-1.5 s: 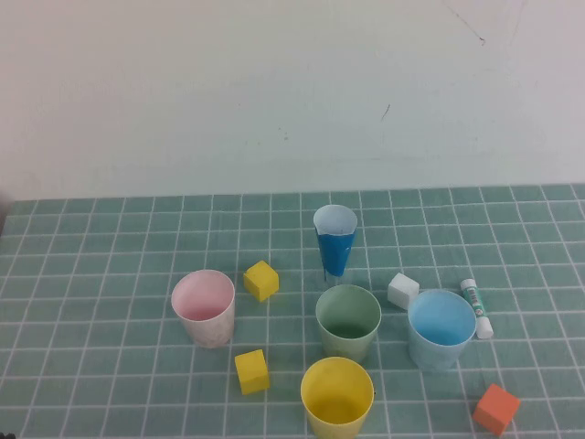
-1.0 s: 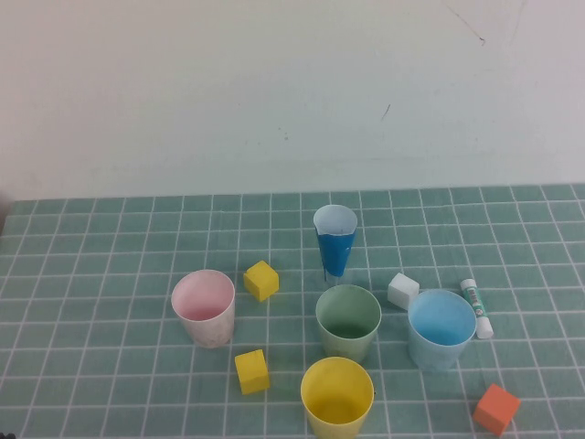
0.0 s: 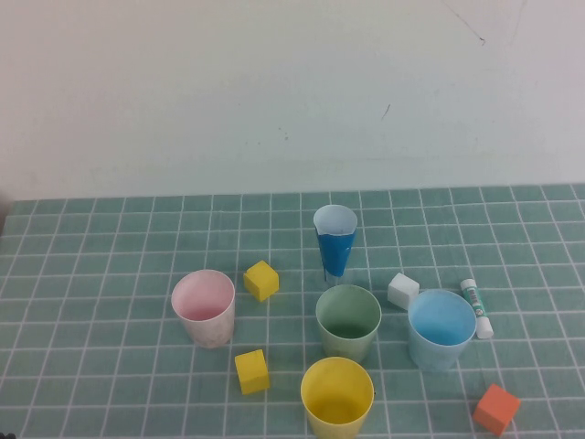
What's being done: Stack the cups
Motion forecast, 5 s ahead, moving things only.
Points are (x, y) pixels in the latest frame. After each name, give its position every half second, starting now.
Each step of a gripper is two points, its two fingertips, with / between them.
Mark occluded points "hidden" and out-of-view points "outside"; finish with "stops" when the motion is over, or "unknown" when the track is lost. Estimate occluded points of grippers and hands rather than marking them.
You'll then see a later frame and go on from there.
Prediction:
pink cup: (204, 308) (204, 308) (204, 308) (204, 308) (204, 308) (204, 308) (204, 308) (204, 308) (210, 308) (229, 314) (296, 349)
robot's left gripper: outside outside outside outside (34, 216)/(34, 216) (129, 199)/(129, 199) (140, 247)/(192, 263) (165, 272)/(210, 283) (184, 315)/(197, 318) (193, 286)/(194, 286) (266, 320)/(267, 320)

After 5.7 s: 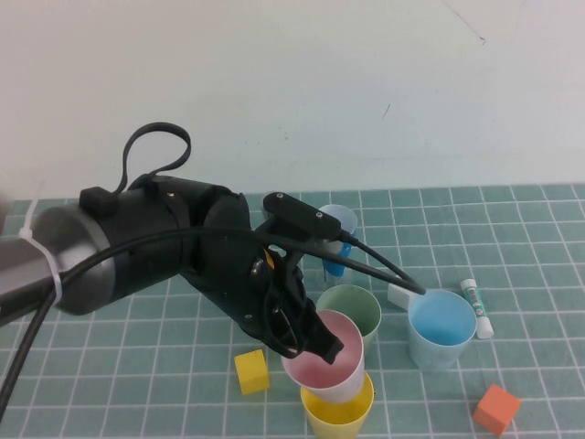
pink cup: (324, 357) (324, 372) (338, 388) stops
light blue cup: (441, 329) (441, 329) (441, 329) (441, 329) (441, 329) (441, 329) (441, 329) (437, 295) (418, 266) (357, 290) (353, 307)
robot's left gripper: (300, 338)/(301, 339) (303, 342)/(304, 343) (299, 349)/(310, 358) (285, 238)/(289, 241) (48, 26)/(49, 27) (15, 307)/(16, 307) (60, 369)/(60, 369) (75, 362)/(75, 362) (71, 360)/(72, 360) (73, 364)/(73, 364) (76, 361)/(76, 361)
robot's right gripper: outside outside outside outside (571, 331)/(571, 331) (464, 285)/(474, 271) (452, 311)/(472, 287) (458, 313)/(460, 311) (414, 224)/(415, 224) (367, 257)/(367, 256) (363, 271)/(368, 260)

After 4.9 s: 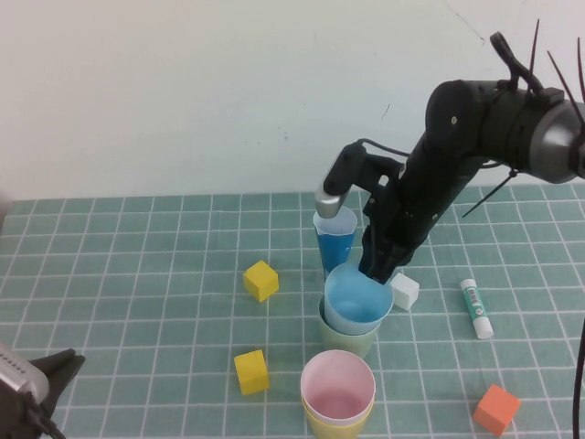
pink cup: (337, 390) (337, 390) (337, 390) (337, 390) (337, 390) (337, 390) (337, 390) (355, 396) (344, 346) (379, 276) (379, 270)
yellow cup: (337, 399) (337, 399) (337, 399) (337, 399) (337, 399) (337, 399) (337, 399) (346, 408) (330, 363) (370, 293) (373, 286)
light blue cup: (356, 303) (348, 316) stops
robot's left gripper: (75, 362)/(75, 362) (77, 360)/(77, 360) (77, 360)/(77, 360) (77, 360)/(77, 360) (77, 360)/(77, 360) (77, 360)/(77, 360) (77, 360)/(77, 360) (77, 360)/(77, 360) (77, 360)/(78, 360) (129, 346)/(129, 346) (170, 343)/(170, 343)
robot's right gripper: (366, 271)/(367, 268) (351, 241)/(368, 221) (361, 342)/(374, 320) (364, 414)/(380, 395) (390, 407)/(415, 381) (365, 380)/(400, 358) (354, 385)/(391, 364) (367, 396)/(373, 392) (345, 367)/(347, 366) (400, 235)/(402, 233) (381, 254)/(382, 252)

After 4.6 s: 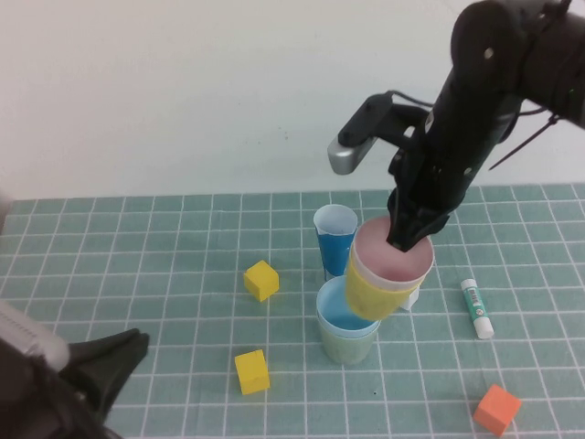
pink cup: (388, 261) (376, 273) (364, 284) (352, 296) stops
yellow cup: (381, 278) (371, 288) (360, 298) (350, 308) stops
robot's left gripper: (146, 344)/(146, 344) (170, 342)/(171, 342) (172, 341)/(172, 342) (171, 340)/(171, 341) (164, 342)/(164, 343) (143, 333)/(143, 333) (116, 326)/(116, 326) (109, 327)/(110, 328) (109, 327)/(109, 328) (43, 354)/(44, 354) outside
robot's right gripper: (398, 244)/(399, 242) (379, 252)/(380, 250) (376, 267)/(377, 264) (358, 258)/(375, 235) (397, 129)/(398, 128) outside outside outside stops

